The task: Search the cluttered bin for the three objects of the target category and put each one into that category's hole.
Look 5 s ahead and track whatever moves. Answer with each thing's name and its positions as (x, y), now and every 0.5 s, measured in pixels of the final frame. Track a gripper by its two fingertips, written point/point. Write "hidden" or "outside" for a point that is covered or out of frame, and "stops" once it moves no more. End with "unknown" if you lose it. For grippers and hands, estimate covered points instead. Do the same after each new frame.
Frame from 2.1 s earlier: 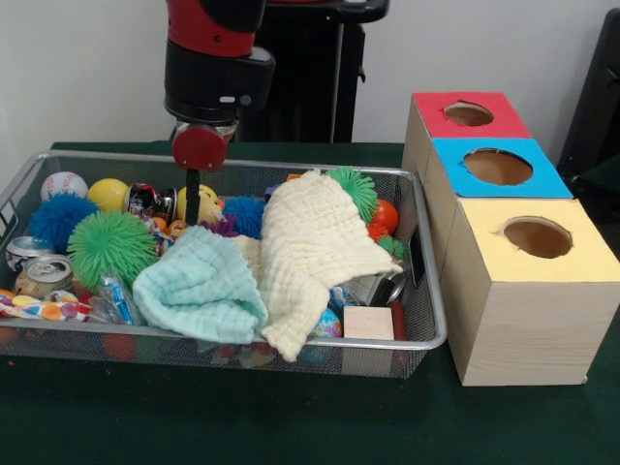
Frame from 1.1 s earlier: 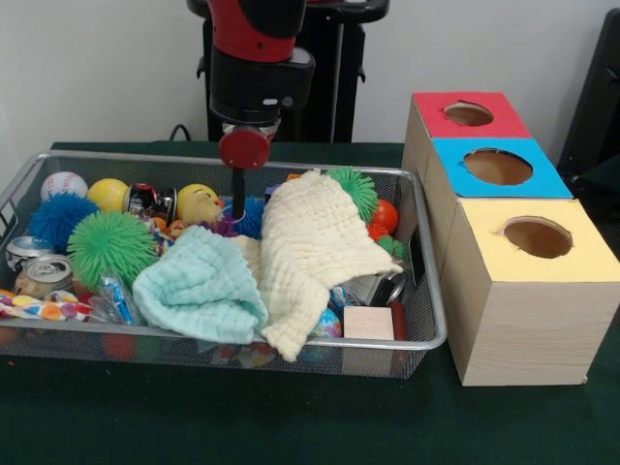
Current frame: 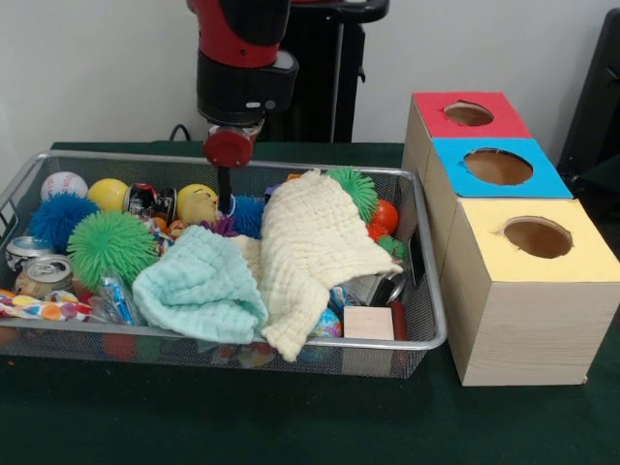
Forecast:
yellow plush duck: (201, 209) (201, 209) (202, 209) (202, 209) (203, 209) (206, 212) (208, 220) (205, 219) (209, 212) (222, 184) (221, 152)
gripper: (218, 204)/(218, 186) (211, 188)/(213, 169) (194, 191)/(197, 172) (179, 194)/(185, 175) (196, 198)/(200, 179) (204, 200)/(206, 181) (204, 210)/(207, 191) (195, 208)/(195, 208) (198, 203)/(198, 203) (221, 160)/(221, 160) (206, 139)/(206, 139)

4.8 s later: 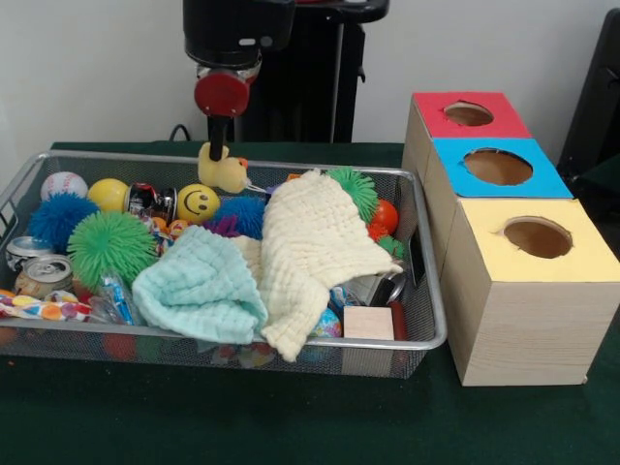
yellow plush duck: (222, 169) (220, 128) (272, 64) (311, 28) (342, 31) (382, 47) (429, 57) (450, 85) (462, 109) stops
gripper: (212, 149)/(212, 149) (216, 99)/(216, 99) (270, 28)/(270, 28) (306, 0)/(306, 0) (334, 10)/(334, 10) (376, 30)/(376, 30) (426, 40)/(426, 40) (442, 72)/(442, 72) (458, 99)/(458, 99) (461, 96)/(461, 96) (447, 88)/(447, 88)

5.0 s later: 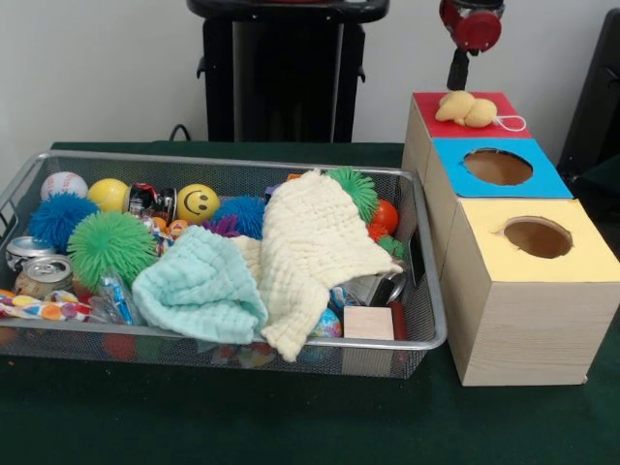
gripper: (448, 88)/(448, 88) (447, 91)/(440, 77) (449, 74)/(441, 59) (446, 16)/outside (441, 15)/(436, 6) (441, 18)/(441, 18) (430, 36)/(430, 36) (416, 76)/(416, 76) (433, 95)/(433, 95) (470, 76)/(470, 76) (462, 75)/(462, 75)

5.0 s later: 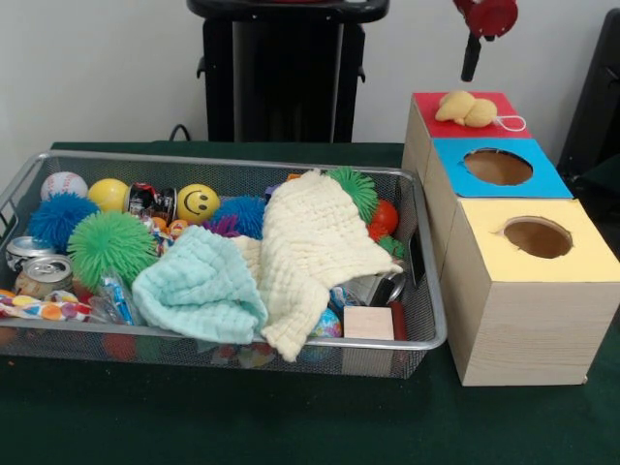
yellow plush duck: (466, 109) (466, 109) (468, 109) (471, 109) (471, 110) (471, 110) (471, 109) (475, 98) (478, 89) (478, 89) (471, 90)
gripper: (464, 74)/(464, 74) (443, 98)/(443, 98) (451, 106)/(451, 106) (461, 101)/(461, 101) (461, 111)/(461, 111) (458, 135)/(458, 135) (461, 133)/(461, 133) (473, 102)/(473, 102) (483, 80)/(483, 80) (484, 80)/(484, 80) (473, 83)/(473, 83)

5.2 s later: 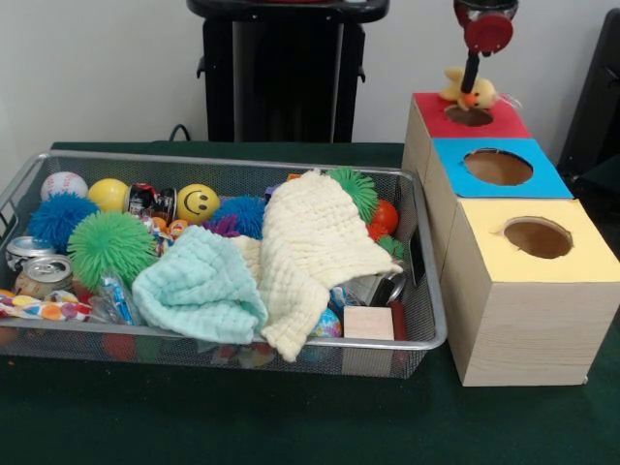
yellow plush duck: (469, 90) (468, 109) hidden hidden hidden hidden hidden hidden hidden hidden hidden
gripper: (466, 85)/(466, 85) (450, 89)/(450, 89) (451, 73)/(451, 73) (405, 51)/(405, 51) (256, 65)/(256, 65) (191, 112)/(191, 112) (188, 152)/(188, 152) (169, 197)/(169, 197) (165, 235)/(165, 235) (146, 238)/(146, 238) (127, 234)/(127, 234)

